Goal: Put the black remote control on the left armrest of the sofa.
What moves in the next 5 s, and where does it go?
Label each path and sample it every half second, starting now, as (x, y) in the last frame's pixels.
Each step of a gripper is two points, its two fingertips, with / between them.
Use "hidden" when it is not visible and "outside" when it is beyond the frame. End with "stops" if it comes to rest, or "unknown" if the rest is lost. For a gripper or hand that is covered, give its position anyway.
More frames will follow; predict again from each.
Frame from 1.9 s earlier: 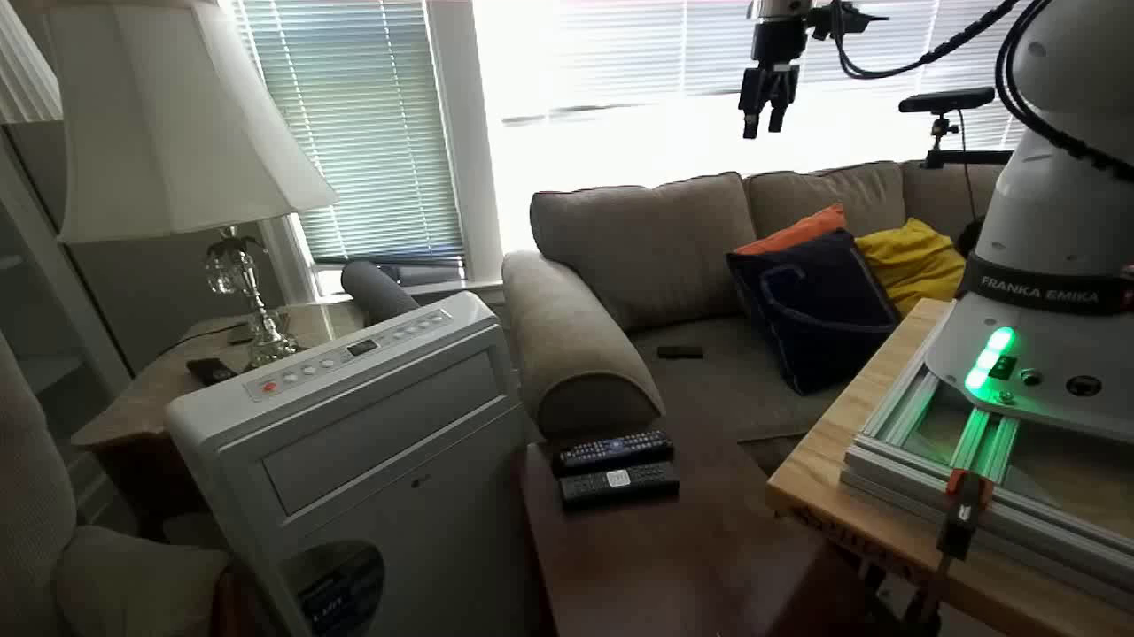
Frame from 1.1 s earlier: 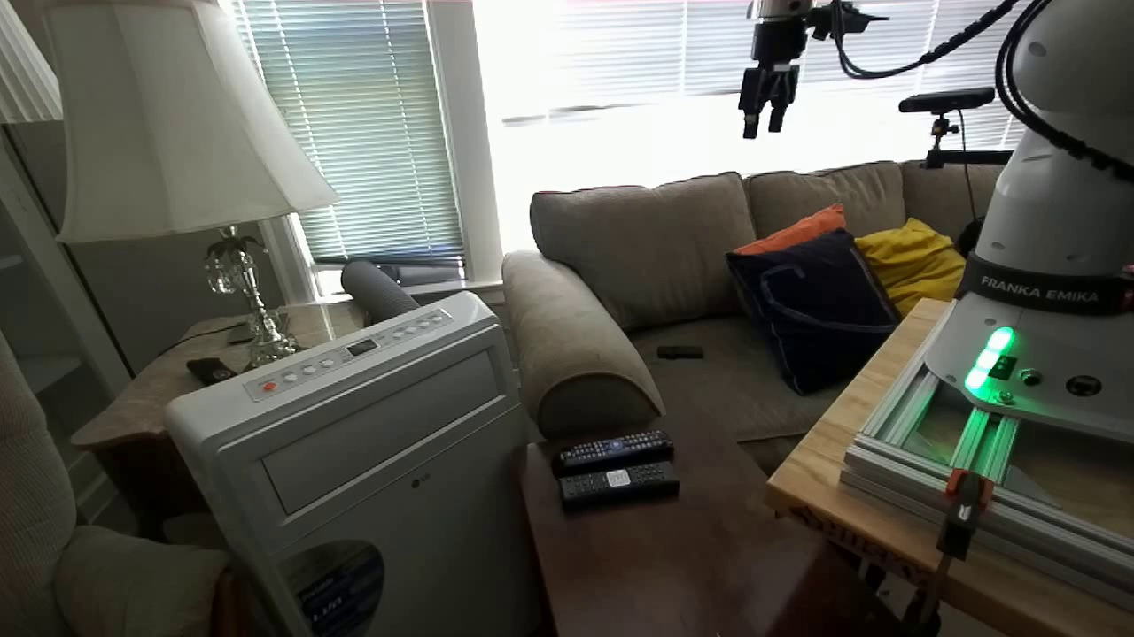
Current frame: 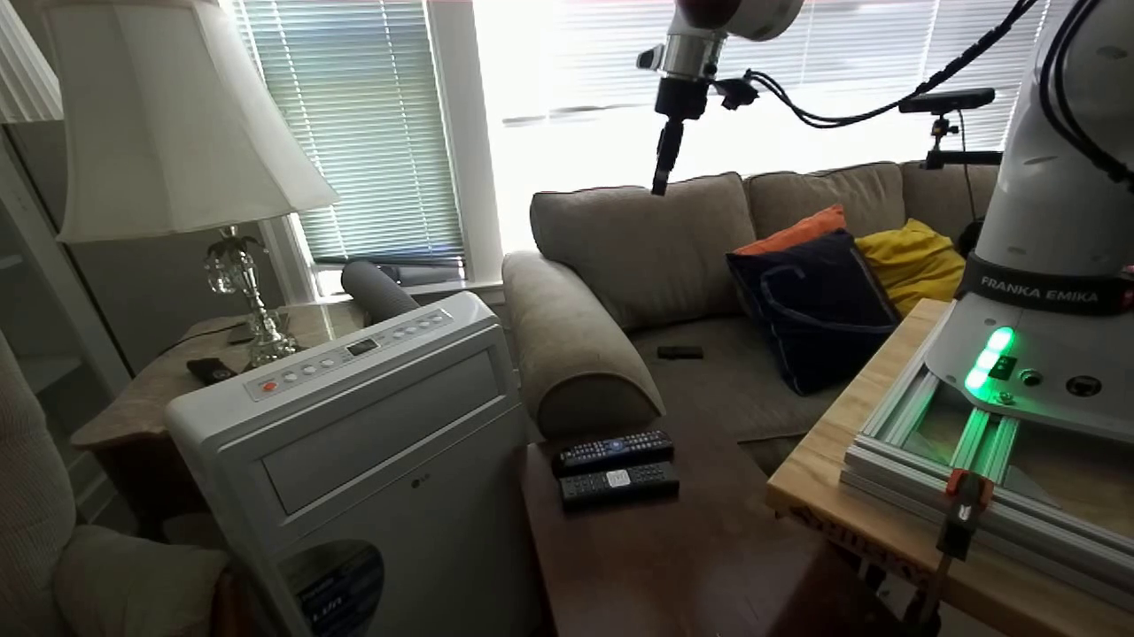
gripper: (658, 185)/(657, 194) (639, 232)/(654, 244) (641, 249)/(659, 261) (645, 283)/(664, 297) (636, 335)/(652, 358) (636, 371)/(652, 396) (623, 382)/(636, 412) (618, 402)/(632, 435) (616, 404)/(628, 437) (616, 411)/(628, 444) (611, 417)/(624, 451)

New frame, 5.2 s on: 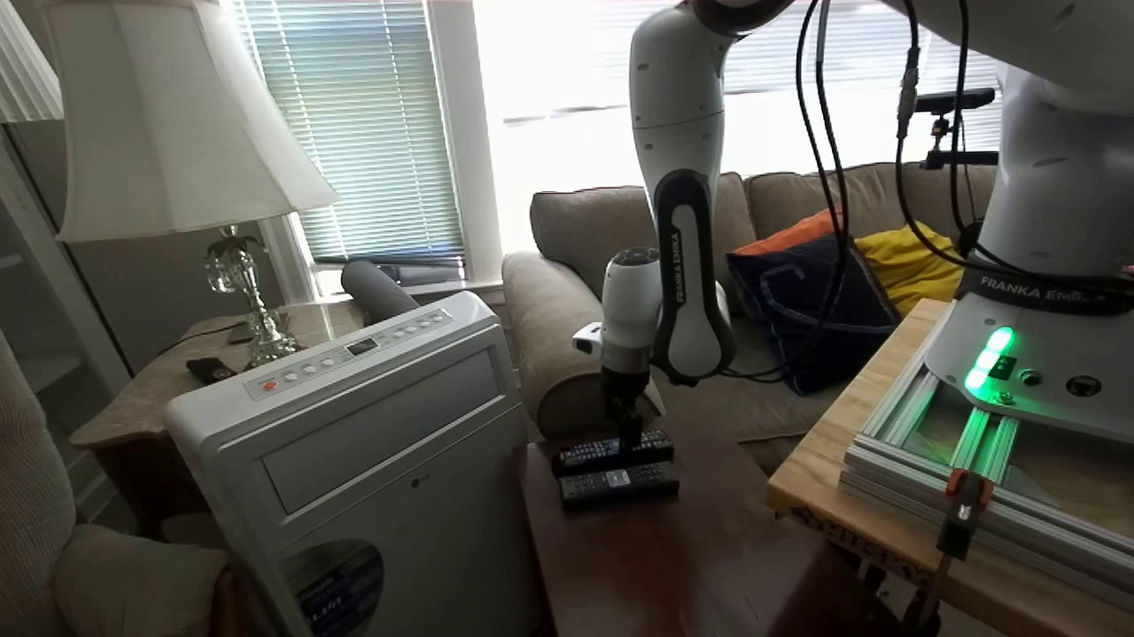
black remote control: (613, 453) (613, 453) (613, 453) (609, 452) (609, 429) (608, 390) (599, 328) (604, 289) (604, 276) (604, 276) (601, 285)
gripper: (610, 420)/(623, 454) (611, 427)/(624, 461) (607, 439)/(617, 465) (605, 443)/(613, 462) (599, 428)/(606, 447) (602, 388)/(609, 406) (593, 316)/(596, 332) (603, 289)/(602, 303) (604, 274)/(601, 286) (601, 272)/(603, 284) (598, 282)/(600, 294)

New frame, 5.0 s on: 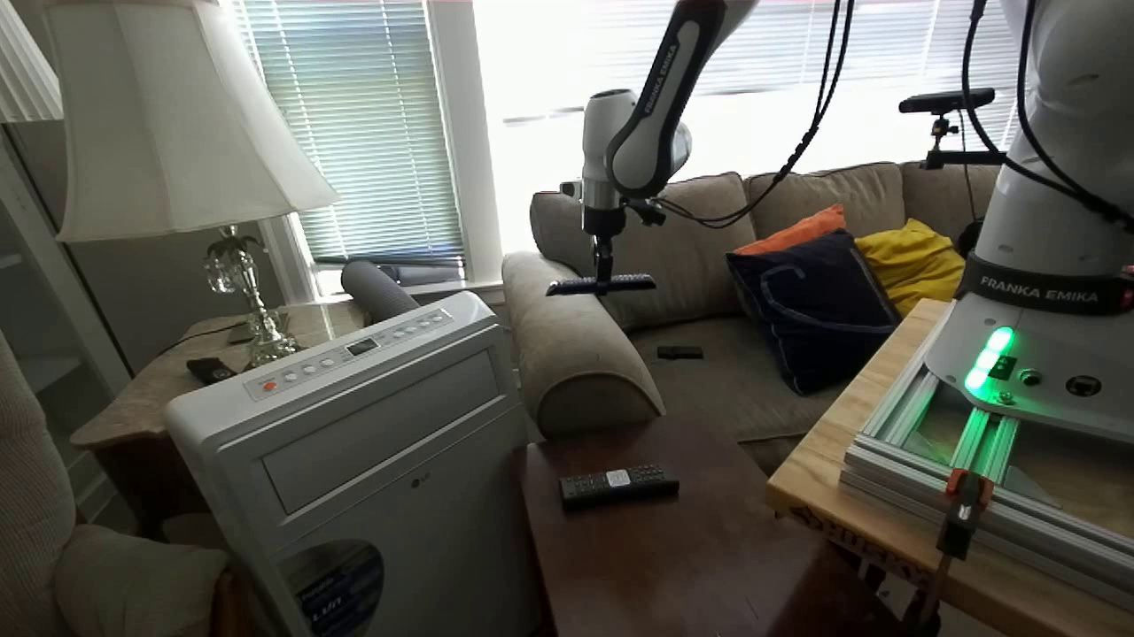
black remote control: (601, 285) (591, 278) (585, 298) (581, 312) (577, 322) stops
gripper: (598, 282)/(600, 294) (587, 273)/(591, 287) (582, 295)/(585, 310) (576, 311)/(578, 326) (576, 318)/(577, 333) (574, 320)/(575, 335) (573, 319)/(574, 335) (573, 311)/(575, 336) (572, 292)/(571, 317) (585, 265)/(579, 287) (616, 266)/(601, 290)

